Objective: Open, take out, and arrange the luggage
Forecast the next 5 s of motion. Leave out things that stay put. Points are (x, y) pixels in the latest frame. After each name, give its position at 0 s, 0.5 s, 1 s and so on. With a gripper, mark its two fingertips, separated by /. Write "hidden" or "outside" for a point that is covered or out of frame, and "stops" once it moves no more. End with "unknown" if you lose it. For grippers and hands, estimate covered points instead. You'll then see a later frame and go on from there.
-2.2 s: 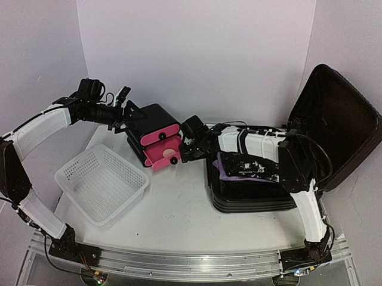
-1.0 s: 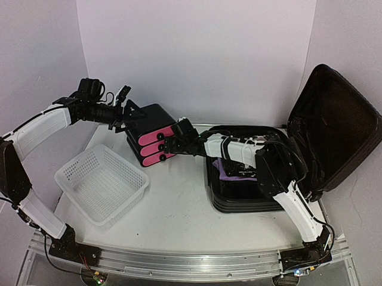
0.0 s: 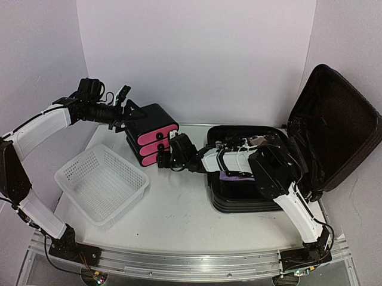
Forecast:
third pink drawer: (155, 149) (155, 149) (155, 149) (159, 154) (164, 160) (167, 162) stops
robot's right gripper: (158, 159)/(175, 158) (159, 158)/(170, 159) (161, 156)/(166, 156) (165, 160)/(171, 160) (173, 168)/(179, 167) (174, 173)/(186, 171) (182, 151)/(203, 144) (249, 140)/(271, 137) (260, 142)/(280, 142) (255, 146)/(274, 145) (253, 148)/(271, 147)

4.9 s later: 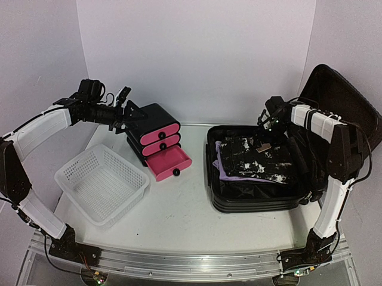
square brown makeup compact: (260, 144) (260, 144) (254, 137) (201, 139) (175, 156) (171, 157) (172, 158) (173, 160) (173, 162) (173, 162) hidden
robot's right gripper: (254, 147)/(271, 146) (255, 148)/(270, 146) (250, 142)/(265, 140) (202, 144)/(217, 142) (169, 163)/(183, 160) (168, 164)/(183, 160) (169, 164)/(184, 160) (168, 163)/(185, 158) (177, 161)/(191, 158) (179, 168)/(190, 166) (173, 165)/(187, 164)

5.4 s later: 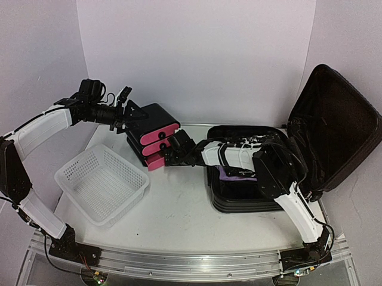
black and pink drawer organizer: (153, 134) (153, 134) (153, 133) (152, 133) (151, 132) (150, 132) (150, 132) (150, 131) (148, 129) stops
second pink drawer: (155, 139) (155, 139) (155, 138) (154, 138) (153, 137) (152, 136) (152, 136) (151, 136) (150, 134) stops
third pink drawer: (159, 154) (156, 150) (155, 148) (154, 147) (154, 147) (153, 147) (153, 147) (153, 146) (150, 144) stops
robot's right gripper: (167, 158)/(184, 158) (163, 155)/(183, 155) (162, 155)/(182, 155) (161, 157)/(180, 157) (161, 157)/(181, 158) (158, 156)/(177, 156) (163, 164)/(183, 161) (164, 161)/(180, 159) (160, 157)/(175, 155) (159, 156)/(178, 154) (180, 129)/(203, 126)

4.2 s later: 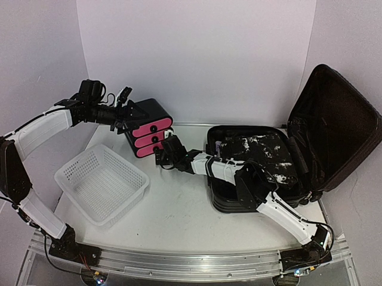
white plastic basket: (102, 185) (102, 185) (102, 185) (102, 185) (110, 186) (124, 185) (139, 181) (149, 178) (149, 178) (150, 178) (152, 179)
robot's left gripper: (140, 126)/(149, 116) (139, 126)/(148, 116) (137, 129)/(149, 121) (124, 183)/(142, 179) (144, 197)/(157, 196) (181, 182)/(192, 179) (190, 171)/(205, 165) (162, 159)/(180, 157) (99, 167)/(119, 163) (102, 188)/(118, 182) (98, 172)/(115, 165)
robot's right gripper: (158, 154)/(174, 153) (163, 150)/(183, 148) (216, 137)/(241, 132) (242, 145)/(267, 138) (247, 148)/(271, 141) (247, 151)/(272, 144) (240, 163)/(264, 153) (233, 169)/(256, 157) (228, 169)/(249, 154) (226, 175)/(243, 158) (229, 177)/(240, 162)

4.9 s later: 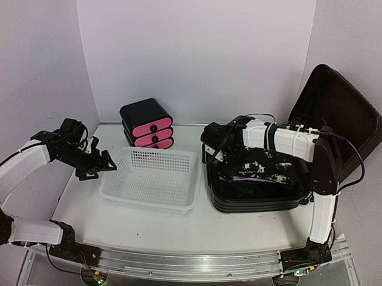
black and white patterned garment: (258, 159) (258, 159) (259, 160) (261, 158) (263, 156) (264, 154) (264, 155) (263, 155) (237, 156) (207, 157) (187, 161)
robot's left gripper: (98, 176)/(116, 169) (100, 167)/(116, 159) (103, 162)/(117, 153) (133, 157)/(145, 145) (195, 145)/(208, 123) (222, 156)/(234, 136) (237, 160)/(247, 145) (245, 149)/(247, 147) (243, 142)/(246, 141) (211, 140)/(214, 138) (177, 147)/(180, 145)
robot's right gripper: (228, 177)/(240, 161) (229, 175)/(240, 162) (231, 173)/(236, 167) (236, 163)/(237, 162) (242, 155)/(243, 154) (243, 154)/(245, 153) (243, 156)/(244, 155) (243, 158)/(248, 156) (274, 133)/(295, 130) (274, 143)/(295, 139) (267, 146)/(289, 143)

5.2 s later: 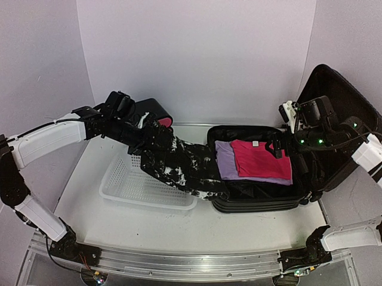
white plastic basket: (152, 179) (152, 179) (151, 178) (148, 176) stops
black and white patterned garment: (180, 163) (169, 175) (165, 175) (159, 174) (154, 174) (149, 174) stops
robot's left gripper: (164, 151)/(166, 149) (147, 160)/(150, 158) (144, 166)/(147, 165) (139, 169)/(142, 169) (135, 168)/(138, 169) (126, 168)/(134, 170) (113, 147)/(125, 147) (159, 159)/(171, 158) (164, 162)/(176, 159) stops
robot's right gripper: (266, 146)/(288, 143) (266, 147)/(287, 144) (265, 148)/(286, 145) (263, 150)/(285, 147) (263, 151)/(284, 147) (263, 151)/(284, 147) (258, 153)/(279, 149) (241, 162)/(259, 154) (235, 164)/(248, 158) (238, 164)/(249, 158) (242, 161)/(243, 161)

